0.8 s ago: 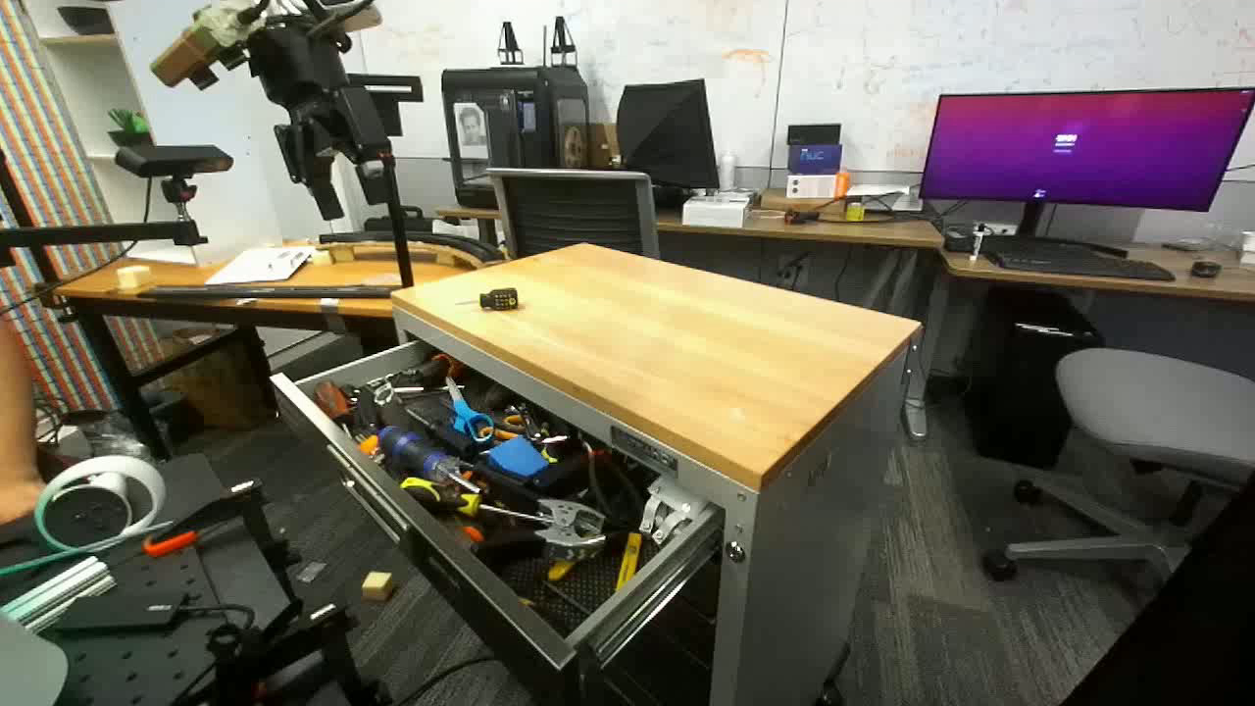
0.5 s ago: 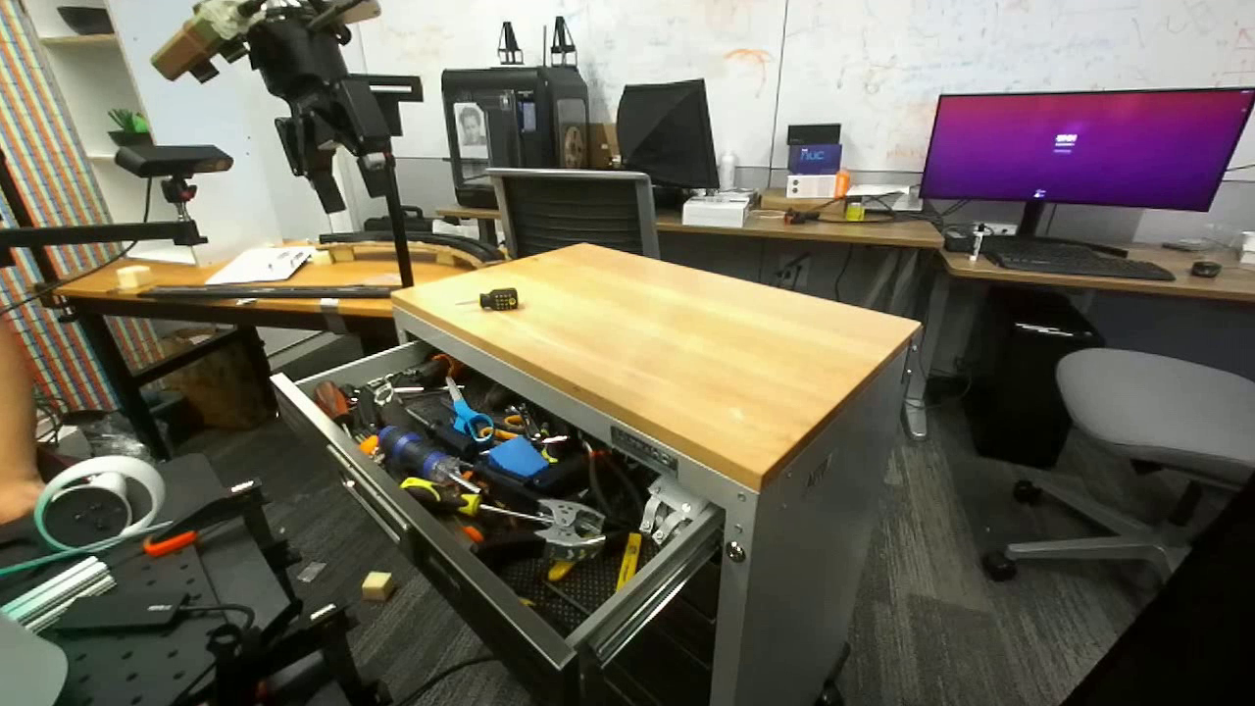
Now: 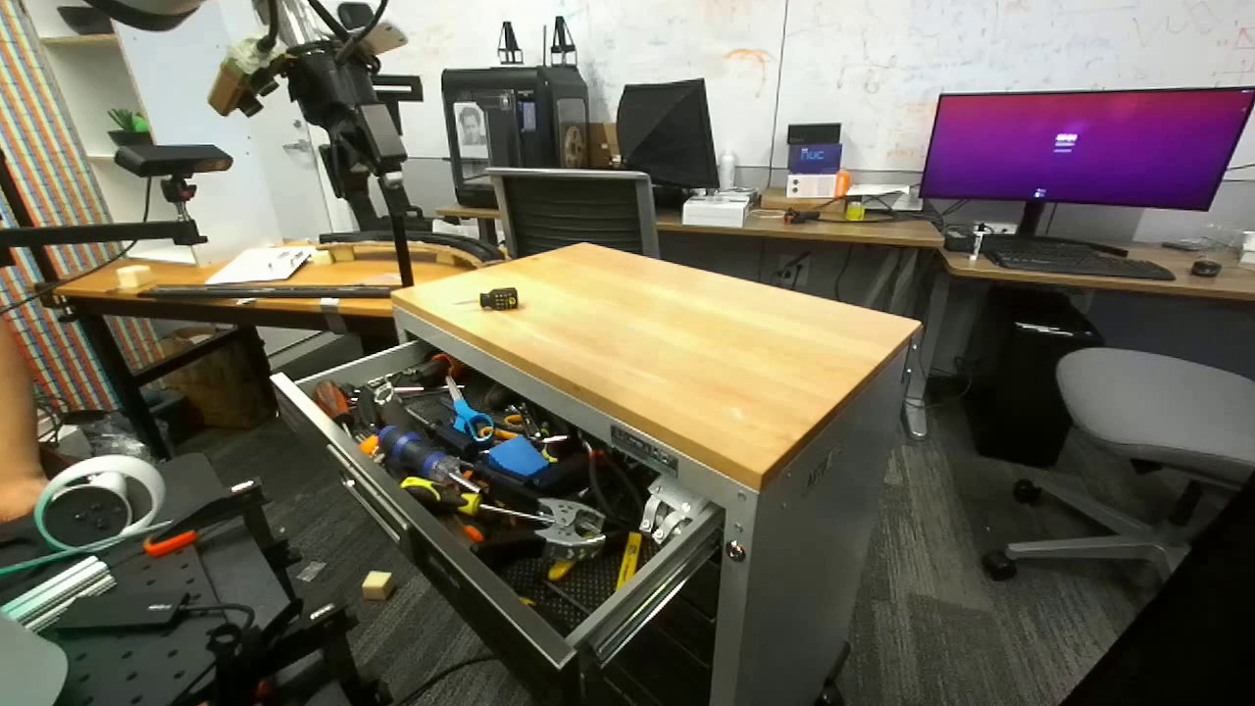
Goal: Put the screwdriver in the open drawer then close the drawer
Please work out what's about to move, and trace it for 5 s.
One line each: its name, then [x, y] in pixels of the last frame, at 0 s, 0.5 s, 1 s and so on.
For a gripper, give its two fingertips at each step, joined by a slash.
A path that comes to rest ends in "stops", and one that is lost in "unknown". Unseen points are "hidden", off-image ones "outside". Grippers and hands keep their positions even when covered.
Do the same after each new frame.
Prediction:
stubby black and yellow screwdriver: [496, 300] [496, 300] [498, 300] [500, 300] [496, 299] [452, 291] [428, 349] [397, 407] stops
gripper: [402, 212]/[373, 229] [456, 234]/[434, 243] [493, 265]/[471, 267] [505, 286]/[485, 289] [514, 299]/[505, 302] [465, 285]/[455, 293] [442, 307]/[425, 316] [451, 310]/[413, 327] [395, 323]/[360, 340] [337, 392]/[318, 400] [399, 404]/[392, 409]

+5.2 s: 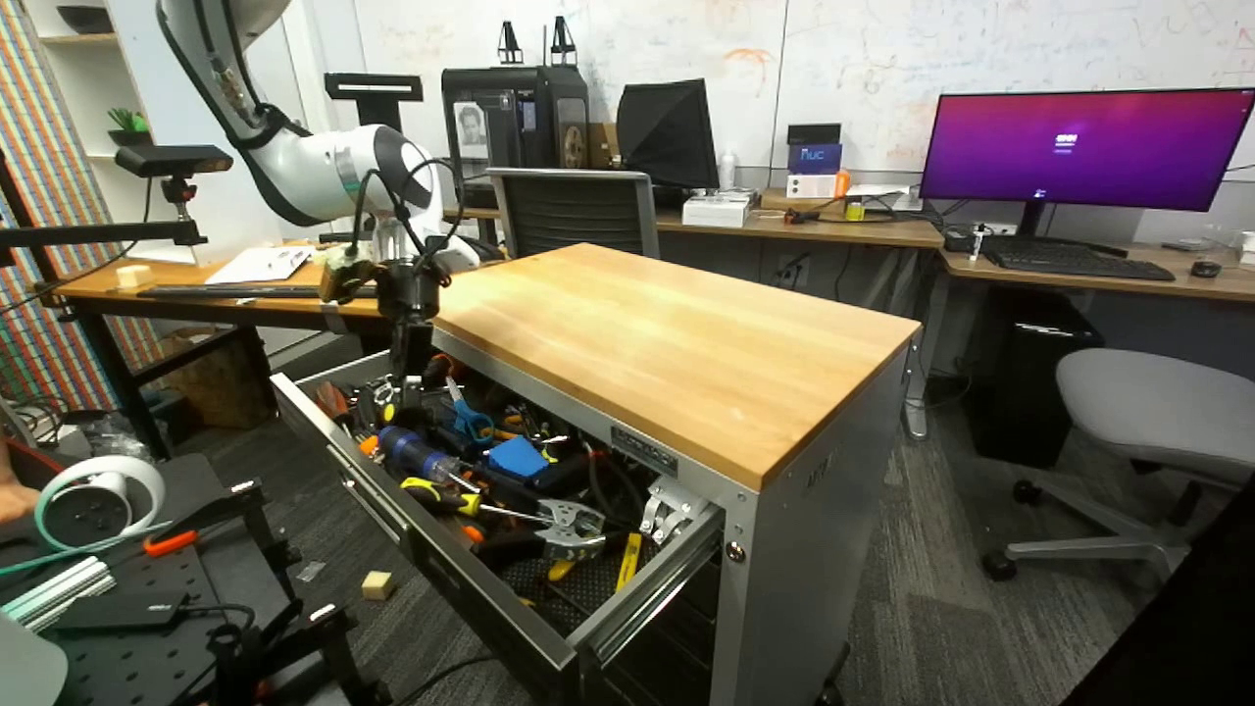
metal tool drawer: [498, 481] [498, 481] [498, 481] [498, 481] [498, 481] [498, 481] [508, 473] [533, 455] [550, 443] [555, 439] [559, 435]
gripper: [414, 409]/[412, 411] [432, 404]/[432, 404] [434, 339]/[434, 339] [408, 325]/[407, 325] [349, 366]/[349, 366] [315, 441]/[314, 441] [326, 444]/[326, 444] [394, 416]/[394, 417] [457, 386]/[456, 386] [463, 376]/[462, 377] [458, 301]/[443, 313]

